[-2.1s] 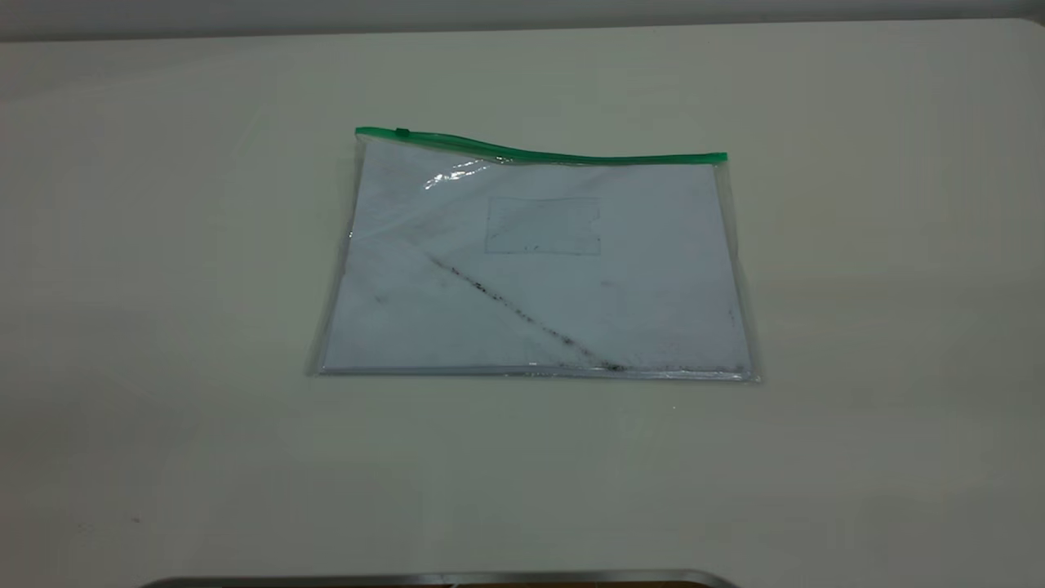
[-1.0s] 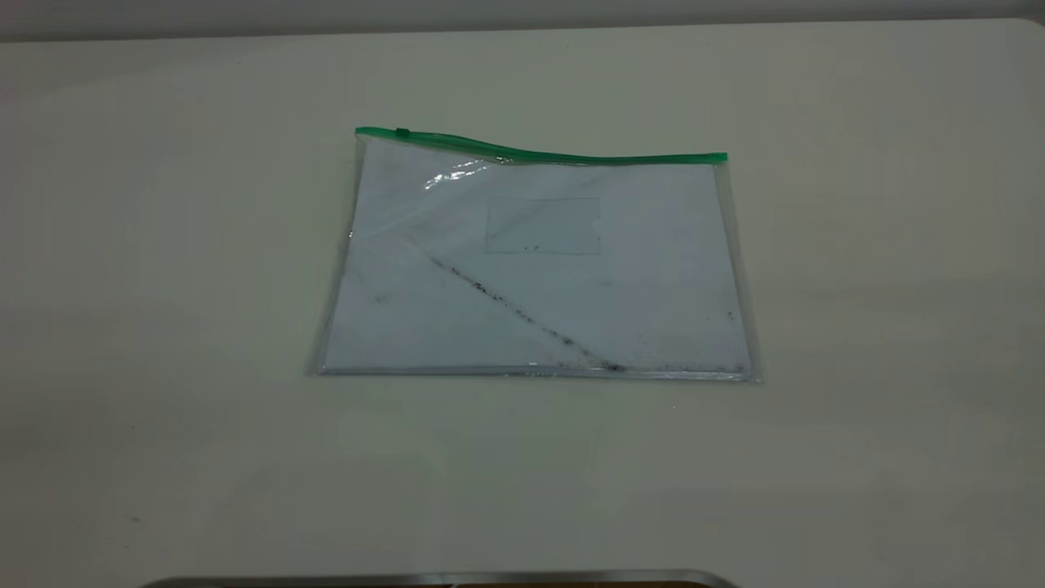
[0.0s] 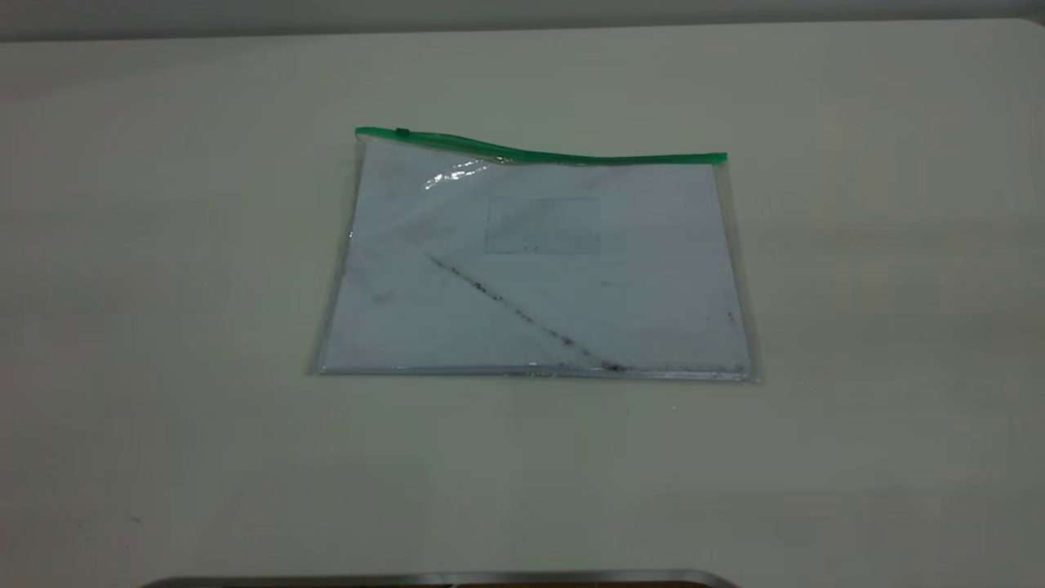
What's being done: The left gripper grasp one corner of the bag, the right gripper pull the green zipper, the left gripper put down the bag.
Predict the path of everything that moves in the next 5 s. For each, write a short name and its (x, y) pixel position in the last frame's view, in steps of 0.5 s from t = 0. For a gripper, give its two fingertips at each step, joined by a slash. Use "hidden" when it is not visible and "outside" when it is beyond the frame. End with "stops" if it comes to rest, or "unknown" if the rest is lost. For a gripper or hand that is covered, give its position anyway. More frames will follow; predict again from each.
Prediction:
clear document bag with green zipper: (537, 261) (537, 261) (537, 261) (537, 261) (537, 261) (537, 261) (535, 267) (531, 275) (549, 276) (592, 270) (630, 265)
robot's left gripper: outside outside (112, 83)/(180, 71) (260, 120)/(304, 114) (325, 171)/(364, 168) (358, 174)/(396, 174) (390, 184)/(414, 185) (422, 150)/(423, 152) (472, 130)/(470, 134) (554, 97)/(552, 101) (601, 86)/(599, 91)
robot's right gripper: outside outside outside outside outside outside outside outside (932, 10)/outside (690, 71)/(735, 40) (645, 72)/(687, 44)

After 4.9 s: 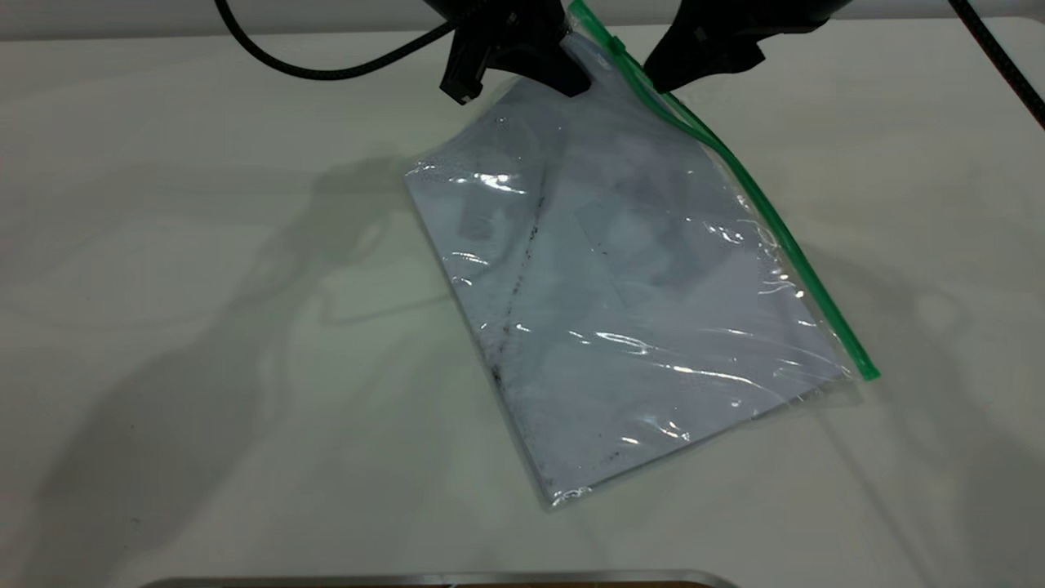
clear document bag with green zipper: (624, 265) (651, 267) (677, 270) (687, 266) (674, 254) (661, 242) (647, 234) (633, 227) (620, 222) (611, 217) (602, 211)
robot's left gripper: (592, 83)/(590, 88) (632, 90)/(630, 96) (649, 77)/(648, 83) (651, 77)/(649, 83) (651, 70)/(650, 75) (634, 52)/(633, 57) (626, 50)/(625, 55) (620, 43)/(618, 48) (616, 39)/(615, 44) (611, 41)/(610, 46) (605, 29)/(604, 34)
robot's right gripper: (654, 81)/(697, 52) (631, 51)/(674, 24) (633, 49)/(671, 26) (651, 39)/(657, 35) (663, 44)/(666, 42) (673, 51)/(676, 49) (673, 52)/(676, 50) (674, 49)/(678, 47) (674, 53)/(678, 50) (678, 101)/(683, 98) (706, 110)/(712, 106)

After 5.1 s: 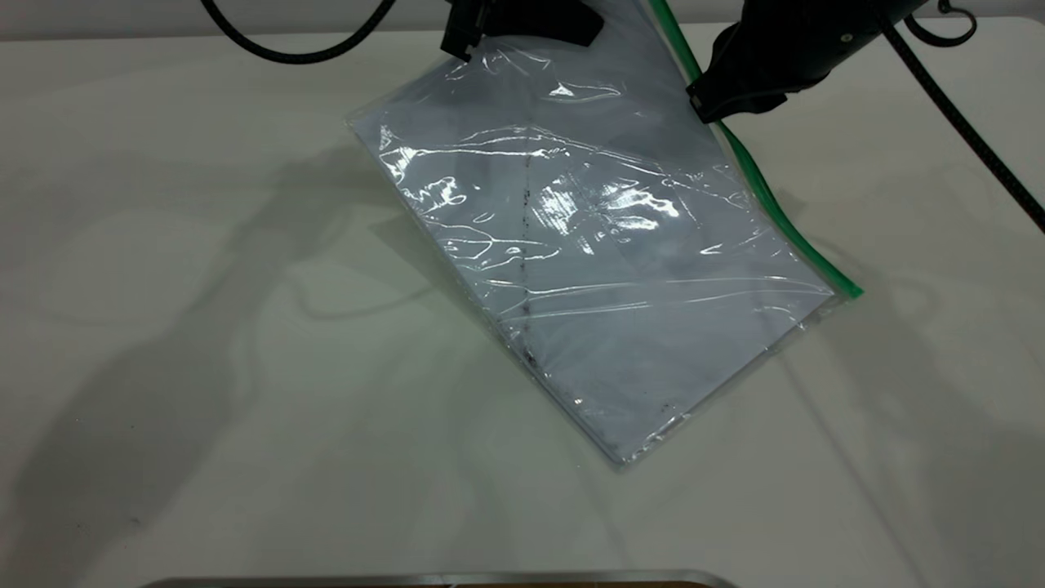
clear document bag with green zipper: (601, 211) (582, 213) (564, 216) (539, 213) (511, 217) (491, 234) (483, 247) (488, 256) (493, 264) stops
robot's left gripper: (602, 28)/(601, 33) (565, 27)/(564, 32) (531, 55)/(530, 59) (476, 41)/(475, 45) (424, 50)/(423, 54) (419, 68)/(418, 72) (431, 41)/(435, 76) outside outside outside outside
robot's right gripper: (707, 116)/(712, 112) (713, 154)/(719, 150) (700, 171)/(705, 167) (697, 177)/(702, 174) (702, 216)/(707, 213) (727, 260)/(735, 254) (714, 238)/(756, 209) outside outside outside outside

